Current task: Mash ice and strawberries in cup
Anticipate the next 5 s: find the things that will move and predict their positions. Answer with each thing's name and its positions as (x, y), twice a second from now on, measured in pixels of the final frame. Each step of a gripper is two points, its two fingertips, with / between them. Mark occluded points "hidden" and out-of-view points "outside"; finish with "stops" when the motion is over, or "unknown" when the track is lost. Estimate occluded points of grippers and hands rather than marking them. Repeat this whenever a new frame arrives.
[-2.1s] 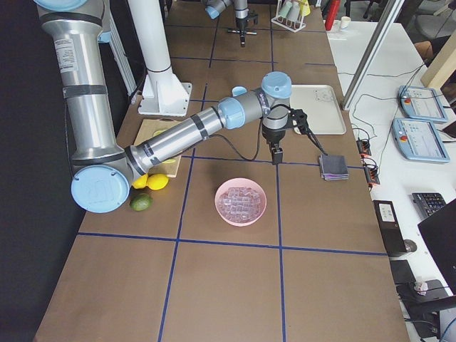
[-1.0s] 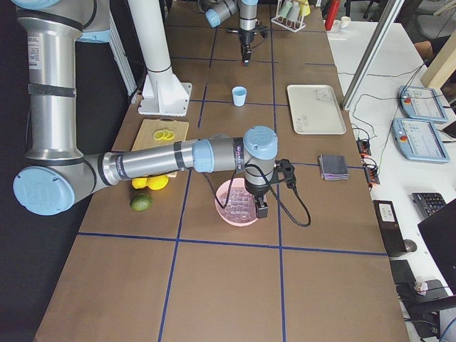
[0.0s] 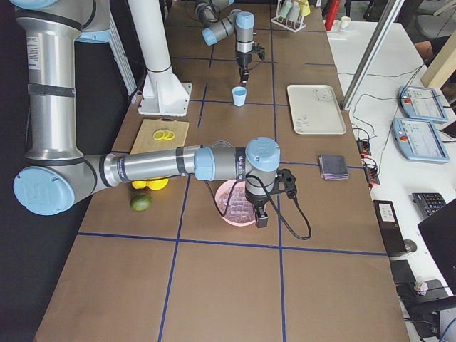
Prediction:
robot's left gripper: (242, 84)/(243, 87) (240, 86)/(241, 89) (239, 84)/(241, 90) (239, 80)/(241, 88) (243, 63)/(244, 70) (252, 39)/(250, 47) (254, 13)/(252, 21) (253, 9)/(251, 16) (254, 18)/(254, 23) (251, 25)/(250, 31) (248, 29)/(247, 35)
robot's right gripper: (253, 200)/(259, 224) (253, 202)/(258, 227) (252, 207)/(258, 231) (255, 221)/(262, 247) (255, 220)/(261, 245) (255, 218)/(259, 244) (256, 217)/(261, 243) stops

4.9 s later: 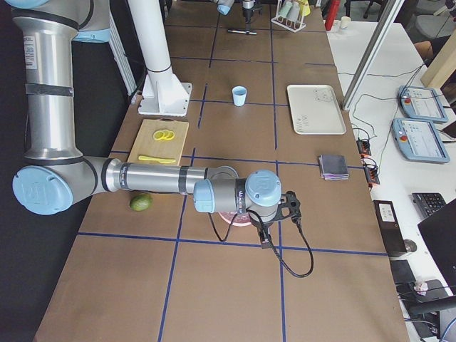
metal muddler with black tip: (242, 31) (242, 31) (242, 31) (246, 31) (252, 27) (259, 24) (254, 27) (247, 35) (245, 48) (242, 61) (244, 67)
robot's left gripper: (248, 28)/(248, 35) (247, 29)/(247, 36) (247, 32)/(246, 35) (250, 32)/(250, 34) (260, 23)/(258, 25) (267, 19)/(264, 21) (264, 23)/(261, 24) (249, 33)/(246, 34) (244, 52)/(241, 53) (246, 57)/(242, 59) (251, 61)/(247, 63)
robot's right gripper: (259, 215)/(264, 241) (259, 215)/(264, 241) (259, 215)/(264, 241) (259, 215)/(264, 240) (262, 210)/(268, 235) (264, 204)/(272, 229) (264, 204)/(271, 229) (264, 205)/(271, 230) (262, 206)/(269, 232) stops

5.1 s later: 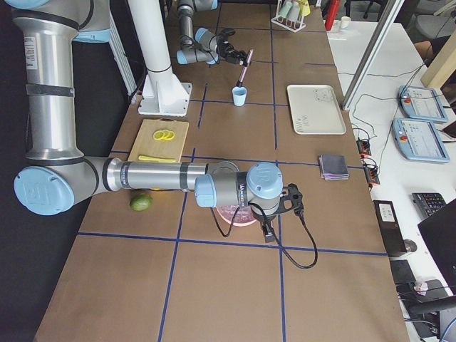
metal muddler with black tip: (245, 68) (245, 74) (245, 77) (244, 78) (244, 70) (254, 56) (266, 41) (263, 33) (259, 27) (257, 27) (254, 26)
robot's left gripper: (251, 63)/(248, 64) (251, 69)/(248, 71) (250, 73)/(247, 75) (250, 73)/(247, 75) (251, 57)/(248, 59) (260, 37)/(257, 37) (277, 35)/(275, 35) (272, 28)/(272, 28) (265, 29)/(265, 29) (260, 29)/(260, 30) (259, 27)/(258, 29)

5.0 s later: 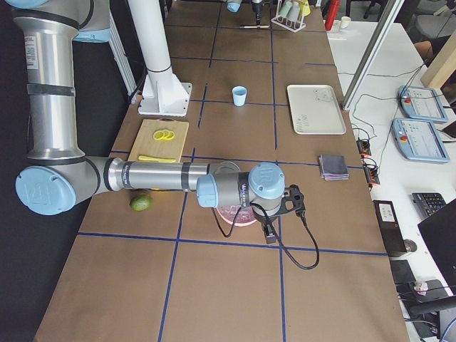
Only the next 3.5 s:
robot's left gripper: (259, 27)/(258, 29) (258, 27)/(258, 29) (258, 27)/(257, 30) (258, 23)/(257, 30) (258, 19)/(255, 25) outside/(256, 3) outside outside

